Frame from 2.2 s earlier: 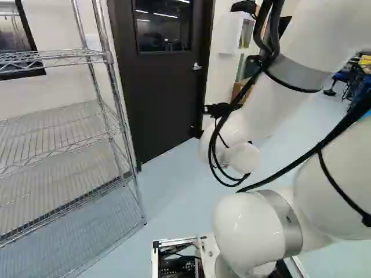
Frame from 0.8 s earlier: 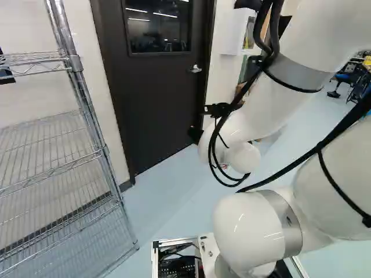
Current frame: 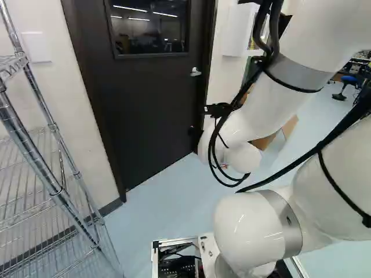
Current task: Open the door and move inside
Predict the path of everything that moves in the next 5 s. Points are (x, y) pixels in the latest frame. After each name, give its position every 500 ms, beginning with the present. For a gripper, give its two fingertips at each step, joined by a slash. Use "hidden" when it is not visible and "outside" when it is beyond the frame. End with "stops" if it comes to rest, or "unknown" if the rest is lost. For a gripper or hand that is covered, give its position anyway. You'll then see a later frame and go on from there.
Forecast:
dark door with window: (154, 82) (149, 86) (144, 90) (138, 95) (131, 101) (129, 103) stops
robot's right gripper: (192, 126)/(217, 125) (192, 126)/(217, 125) (192, 126)/(217, 125) (192, 126)/(217, 125) (192, 126)/(217, 125) (192, 126)/(217, 124) (192, 120)/(218, 119) (191, 110)/(216, 109) (190, 100)/(215, 100) (190, 91)/(214, 91) (190, 83)/(214, 83)

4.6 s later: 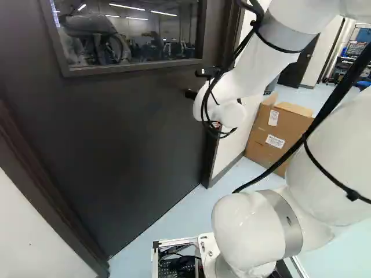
robot's right gripper: (189, 89)/(214, 89) (191, 82)/(215, 82) (194, 81)/(218, 79) (193, 87)/(215, 82) (188, 91)/(209, 84) (188, 97)/(209, 90) (187, 103)/(208, 96) (187, 107)/(207, 101) (187, 108)/(207, 101) (187, 108)/(207, 101) (182, 105)/(201, 98)

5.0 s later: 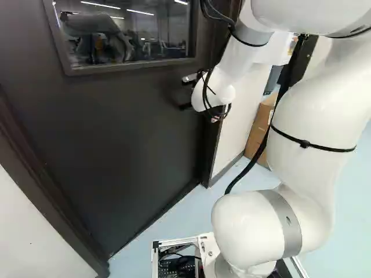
dark door with window: (125, 101) (121, 100) (117, 98) (113, 97) (110, 95) (107, 95) stops
robot's right gripper: (182, 105)/(201, 98) (177, 102)/(195, 95) (172, 100)/(189, 93) (164, 99)/(181, 92) (157, 97)/(173, 90) (153, 96)/(169, 89) (156, 97)/(173, 90) (161, 98)/(179, 93) (164, 99)/(184, 96) (168, 101)/(189, 99) (172, 104)/(193, 103)

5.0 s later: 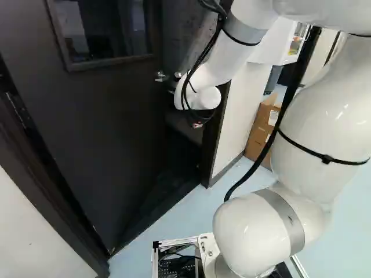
dark door with window: (104, 94) (104, 94) (104, 94) (104, 94) (104, 94) (110, 94) (118, 93) (140, 94) (148, 96) (146, 99) (141, 102)
robot's right gripper: (172, 104)/(193, 103) (175, 107)/(198, 106) (179, 111)/(203, 110) stops

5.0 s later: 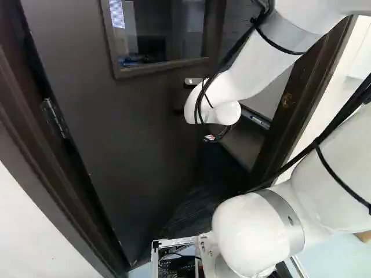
dark door with window: (141, 102) (138, 102) (133, 101) (127, 100) (121, 99) (116, 98) (110, 98) (104, 98) (98, 99) (90, 99) (81, 101)
robot's right gripper: (179, 111)/(203, 110) (176, 109)/(200, 108) (169, 106)/(192, 105) (162, 103)/(184, 103) (154, 102)/(176, 101) (146, 102)/(169, 102) (138, 102)/(161, 102) (130, 102)/(153, 102) (120, 103)/(144, 103) (110, 104)/(135, 103) (100, 105)/(126, 104)

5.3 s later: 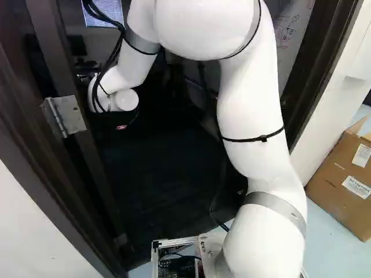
robot's right gripper: (93, 106)/(120, 104) (86, 107)/(114, 105) (96, 106)/(122, 105) (106, 106)/(132, 104) (116, 105)/(141, 104) (126, 104)/(150, 104) (136, 103)/(159, 103) (145, 102)/(168, 103) (154, 102)/(176, 104) (161, 104)/(184, 104) (169, 105)/(191, 105)

